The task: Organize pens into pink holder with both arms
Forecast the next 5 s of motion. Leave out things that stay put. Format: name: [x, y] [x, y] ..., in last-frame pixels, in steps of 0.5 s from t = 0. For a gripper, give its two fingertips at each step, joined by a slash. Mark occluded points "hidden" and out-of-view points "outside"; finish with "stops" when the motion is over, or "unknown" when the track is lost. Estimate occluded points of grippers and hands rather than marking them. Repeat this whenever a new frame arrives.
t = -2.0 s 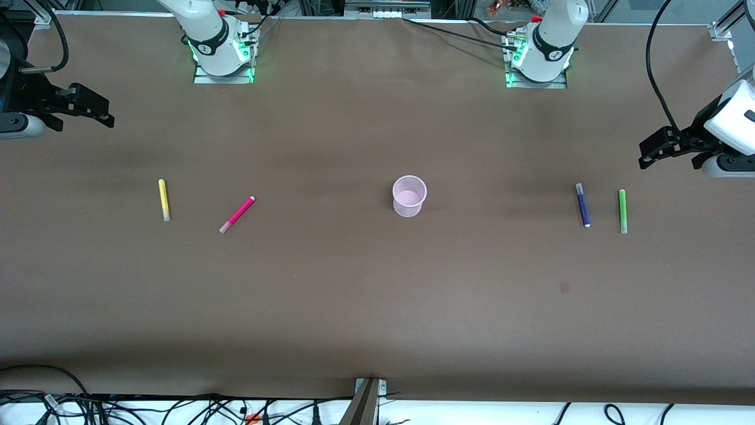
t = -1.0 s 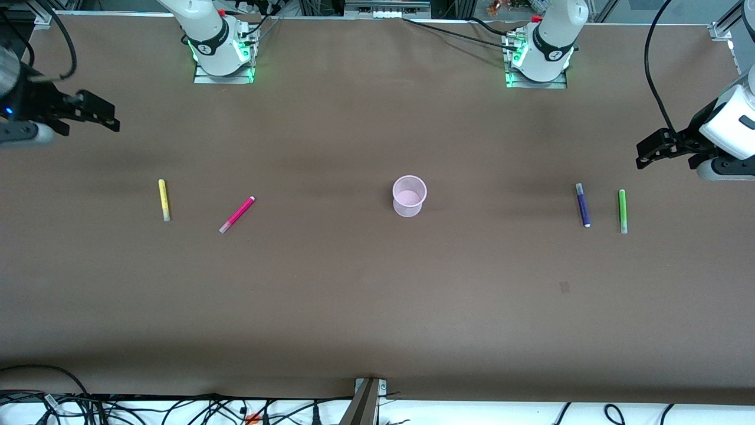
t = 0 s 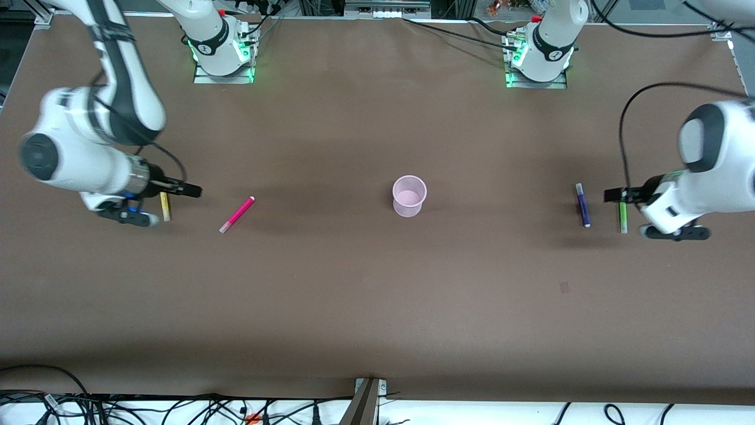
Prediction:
pink pen: [237, 215] [237, 215] [238, 215] [238, 215] [244, 216] [249, 210] [261, 198] [273, 191] [290, 189] [314, 191] [324, 190]
blue-purple pen: [583, 205] [583, 205] [583, 205] [583, 205] [583, 205] [583, 204] [560, 200] [541, 206] [519, 211] [474, 202] [428, 199]
robot's left gripper: [604, 199]/[640, 200] [582, 217]/[615, 219] [574, 216]/[597, 218] [576, 215]/[589, 216] [579, 219]/[585, 219] [580, 217]/[586, 218] [550, 214]/[554, 217] [534, 213]/[536, 218] [515, 212]/[515, 219] [469, 192]/[467, 199] [426, 195]/[425, 202]
robot's right gripper: [168, 185]/[199, 193] [221, 193]/[247, 206] [237, 199]/[258, 211] [242, 202]/[254, 209] [247, 204]/[252, 207] [255, 194]/[259, 198] [270, 179]/[274, 183] [277, 172]/[280, 177] [292, 172]/[293, 178] [313, 176]/[314, 183] [321, 175]/[322, 182]

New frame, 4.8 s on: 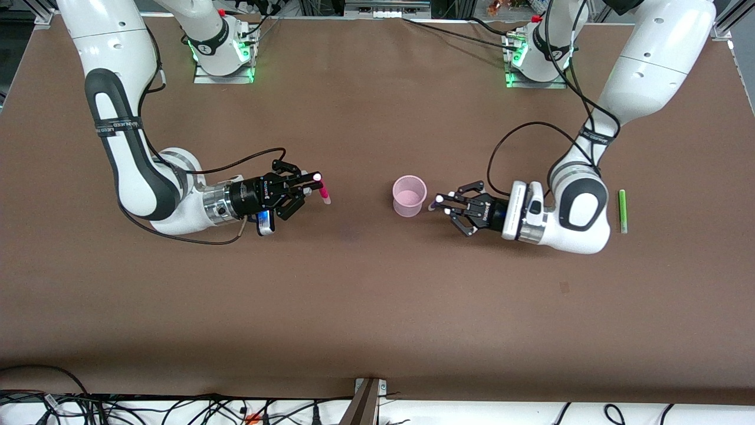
pink pen: [323, 190] [327, 190] [366, 196] [392, 192] [413, 186] [419, 185] [418, 190] [419, 194] [409, 192] stops
blue-purple pen: [435, 203] [412, 190] [411, 197] [408, 196] stops
robot's left gripper: [437, 197]/[435, 204] [412, 184]/[410, 190] [416, 176]/[413, 191] [462, 158]/[452, 195] [501, 167]/[494, 201] [557, 181]/[560, 214] [591, 202]/[613, 229] [595, 212]/[629, 234] [646, 211]/[693, 225] [664, 171]/[717, 182] [654, 165]/[705, 175]
robot's right gripper: [322, 175]/[322, 182] [326, 176]/[327, 183] [370, 185]/[370, 192] [397, 181]/[397, 188] [424, 171]/[424, 178] [430, 171]/[430, 177] [428, 176]/[428, 182] [428, 174]/[428, 188] [422, 173]/[421, 204] [381, 184]/[387, 211] [302, 180]/[320, 198]

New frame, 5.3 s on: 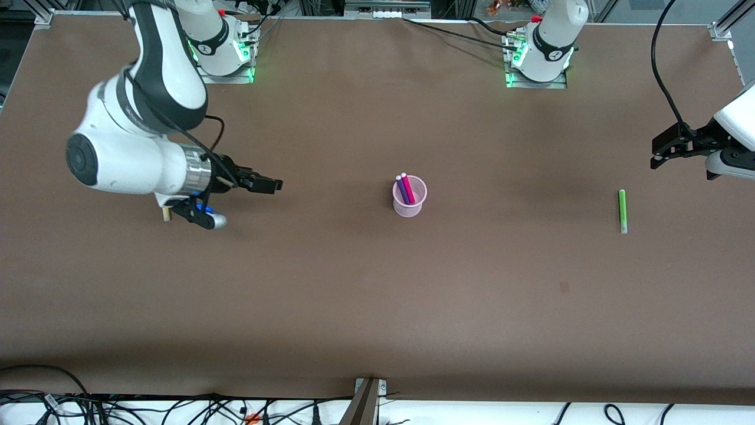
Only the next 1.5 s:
robot's right gripper: [251, 173]/[280, 185] [174, 159]/[214, 162] [116, 145]/[160, 147] [83, 128]/[126, 128]

